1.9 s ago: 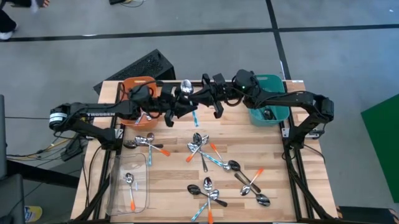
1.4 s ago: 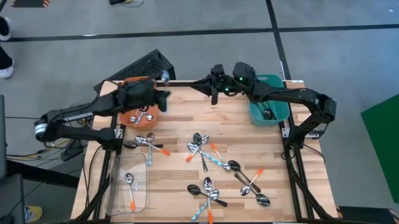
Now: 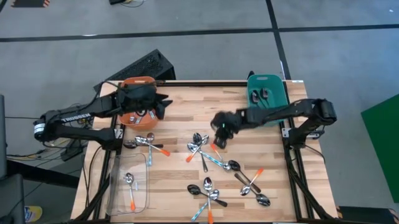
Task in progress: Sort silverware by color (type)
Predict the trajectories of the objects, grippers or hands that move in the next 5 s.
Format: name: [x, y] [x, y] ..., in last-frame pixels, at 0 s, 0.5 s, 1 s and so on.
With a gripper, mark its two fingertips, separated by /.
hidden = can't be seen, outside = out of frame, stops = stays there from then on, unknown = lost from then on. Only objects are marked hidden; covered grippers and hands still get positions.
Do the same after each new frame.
blue-handled spoon: [204, 154] [204, 154] [204, 153] [202, 145] [198, 125] [195, 109] [191, 117] stops
orange-handled spoon: [198, 148] [198, 148] [198, 148] [199, 148] hidden [221, 129] stops
robot's left gripper: [169, 97]/[172, 101] [171, 116]/[173, 121] [164, 121]/[167, 126] [164, 120]/[167, 125] [164, 116]/[167, 120] [179, 116]/[180, 122] [187, 114]/[187, 122] [188, 113]/[187, 122] [184, 104]/[184, 112] [186, 111]/[185, 119] [191, 113]/[189, 122]
robot's right gripper: [215, 136]/[216, 133] [209, 158]/[211, 151] [209, 158]/[210, 155] [208, 155]/[209, 154] [202, 127]/[203, 126] [198, 116]/[199, 116] [194, 126]/[194, 125] [194, 128]/[194, 127] [194, 127]/[194, 126] [193, 122]/[193, 121] [194, 129]/[194, 128]

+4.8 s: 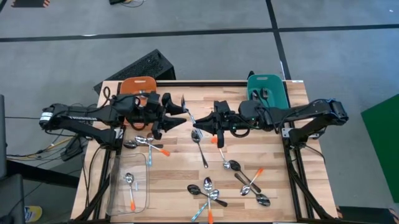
blue-handled spoon: [191, 116] [190, 120] [188, 123] [178, 124] [167, 125] [154, 138] [141, 163] [140, 167] [145, 151] [146, 118] [146, 95]
robot's left gripper: [188, 112]/[186, 120] [191, 115]/[189, 121] [193, 117]/[191, 124] [190, 115]/[189, 116] [175, 114]/[175, 114] [158, 132]/[158, 132] [141, 158]/[142, 159] [138, 172]/[139, 172] [150, 142]/[150, 142] [155, 112]/[155, 112] [147, 86]/[148, 86]
robot's right gripper: [193, 125]/[193, 124] [194, 131]/[194, 130] [191, 133]/[191, 132] [190, 128]/[190, 125] [195, 116]/[197, 111] [205, 93]/[207, 89] [209, 83]/[210, 79] [209, 84]/[210, 81] [208, 86]/[209, 83] [208, 88]/[209, 85] [207, 82]/[209, 79]

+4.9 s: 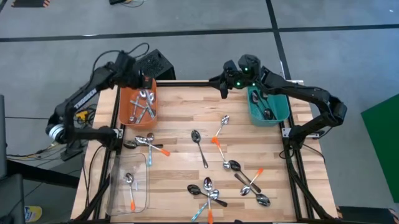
blue-handled spoon: [147, 92] [143, 106] [138, 111] stops
robot's left gripper: [147, 85]/[148, 85] [140, 99]/[145, 100] [146, 80]/[152, 81] [161, 65]/[163, 72] [179, 76]/[181, 82] [167, 79]/[170, 84] [166, 102]/[167, 106] [167, 115]/[168, 117] [162, 123]/[163, 125] [160, 120]/[161, 122] [159, 119]/[161, 120]
robot's right gripper: [207, 83]/[209, 80] [209, 85]/[211, 82] [211, 80]/[213, 77] [209, 87]/[210, 84] [212, 98]/[213, 95] [211, 109]/[213, 106] [208, 118]/[213, 116] [220, 141]/[226, 139] [217, 142]/[223, 140] [219, 130]/[224, 130] [221, 130]/[223, 129]

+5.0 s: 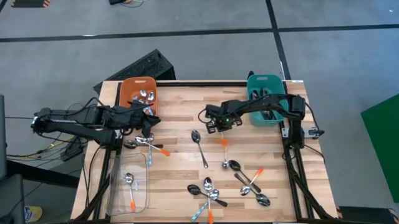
orange-handled spoon: [221, 130] [210, 124] [199, 118] [195, 116] [186, 125] [170, 140] [151, 157] [128, 179] [130, 181] [132, 178] [132, 178]
robot's left gripper: [159, 119]/[161, 120] [162, 121]/[163, 123] [176, 119]/[178, 123] [183, 101]/[185, 107] [189, 99]/[190, 101] [182, 107]/[182, 107] [146, 139]/[146, 139] [132, 159]/[132, 159] [127, 162]/[130, 165] [133, 154]/[137, 157] [134, 152]/[137, 156]
robot's right gripper: [221, 130]/[223, 129] [210, 125]/[210, 125] [197, 114]/[197, 114] [196, 116]/[196, 116] [196, 115]/[196, 115] [196, 114]/[197, 112] [202, 112]/[204, 110] [193, 126]/[194, 124] [170, 141]/[171, 138] [157, 149]/[159, 142] [152, 149]/[153, 142]

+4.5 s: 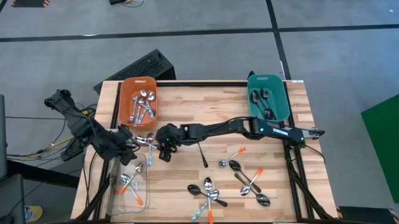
orange-handled spoon: [152, 146] [152, 146] [152, 146] [154, 138] [157, 124] [157, 112] [153, 106] [151, 102] [149, 102] [142, 140] [136, 166]
robot's left gripper: [133, 154]/[137, 157] [134, 152]/[137, 156] [133, 152]/[137, 155] [134, 149]/[138, 152] [139, 140]/[142, 142] [145, 119]/[148, 121] [146, 109]/[150, 110] [146, 97]/[150, 98] [151, 99]/[151, 99] [146, 132]/[146, 133] [138, 170]/[138, 170]
robot's right gripper: [157, 149]/[159, 142] [152, 149]/[153, 142] [157, 151]/[157, 144] [161, 143]/[161, 143] [165, 128]/[165, 128] [162, 110]/[162, 110] [155, 105]/[155, 105] [156, 104]/[156, 104] [156, 104]/[156, 103] [160, 92]/[158, 91] [168, 101]/[167, 98]

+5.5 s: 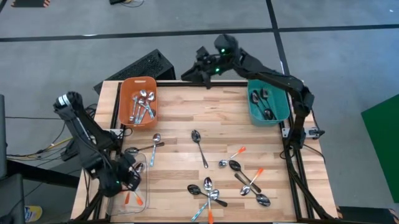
small orange-handled spoon: [232, 157] [232, 157] [232, 157] [232, 157] [232, 157] [232, 157] [232, 157] [232, 157] [232, 157] [234, 153] [243, 135]
black spoon: [199, 147] [199, 147] [199, 147] [199, 147] [199, 147] [199, 147] [198, 146] [199, 152] [199, 153] [201, 149] [211, 128]
robot's left gripper: [135, 179]/[135, 179] [133, 181]/[135, 182] [139, 179]/[142, 179] [156, 143]/[158, 144] [165, 133]/[167, 135] [160, 137]/[162, 139] [158, 137]/[160, 140] [158, 130]/[160, 132] [157, 132]/[160, 135] [157, 130]/[159, 132] [157, 126]/[160, 128]
robot's right gripper: [182, 79]/[181, 77] [195, 83]/[195, 80] [197, 84]/[197, 81] [200, 102]/[200, 100] [198, 124]/[200, 121] [195, 133]/[199, 128] [195, 141]/[197, 137] [195, 127]/[196, 125] [190, 143]/[191, 135] [194, 146]/[194, 144] [199, 115]/[199, 115]

